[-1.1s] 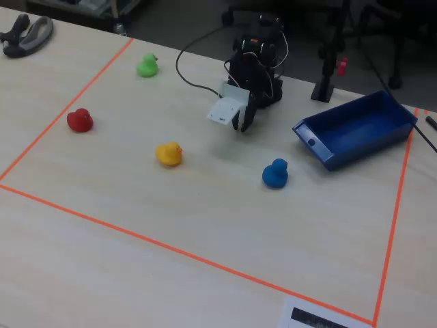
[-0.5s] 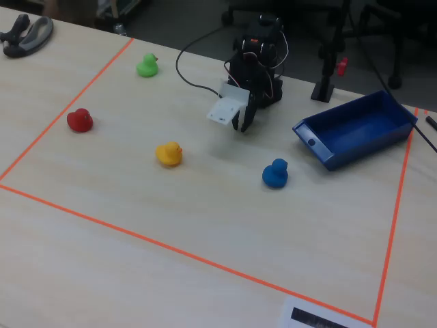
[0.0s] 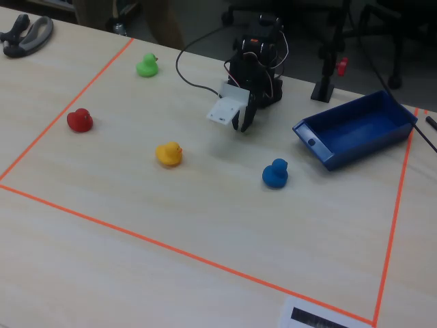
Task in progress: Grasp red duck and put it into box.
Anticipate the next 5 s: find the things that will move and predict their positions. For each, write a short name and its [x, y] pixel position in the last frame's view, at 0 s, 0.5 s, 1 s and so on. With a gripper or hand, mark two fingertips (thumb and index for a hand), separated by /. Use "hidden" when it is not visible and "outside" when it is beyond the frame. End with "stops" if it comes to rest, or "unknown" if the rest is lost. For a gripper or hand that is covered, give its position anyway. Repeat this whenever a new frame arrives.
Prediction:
black robot gripper: [236, 130]/[242, 132] [236, 130]/[242, 132] [236, 130]/[242, 132] [236, 130]/[240, 131] [216, 112]/[228, 117] [156, 93]/[173, 104] [108, 89]/[121, 105] [80, 90]/[90, 110] [65, 95]/[73, 118] [71, 108]/[78, 131] [69, 111]/[72, 121]
human hand: outside outside outside outside outside outside outside outside [436, 142]/[428, 150] [436, 152]/[422, 165] [436, 158]/[428, 166]

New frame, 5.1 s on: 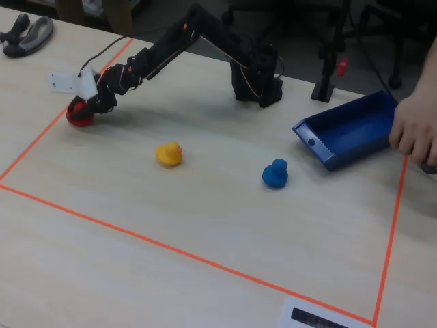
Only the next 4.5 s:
red rubber duck: [80, 115] [116, 117] [220, 112] hidden hidden hidden hidden [350, 119] stops
black robot gripper: [68, 111]/[70, 118] [104, 115]/[108, 121] [209, 116]/[214, 119] [284, 115]/[291, 118] [319, 118]/[327, 121] [337, 120]/[345, 122] [289, 119]/[296, 120] [241, 117]/[246, 117] [229, 131]/[234, 131] [234, 131]/[239, 132]

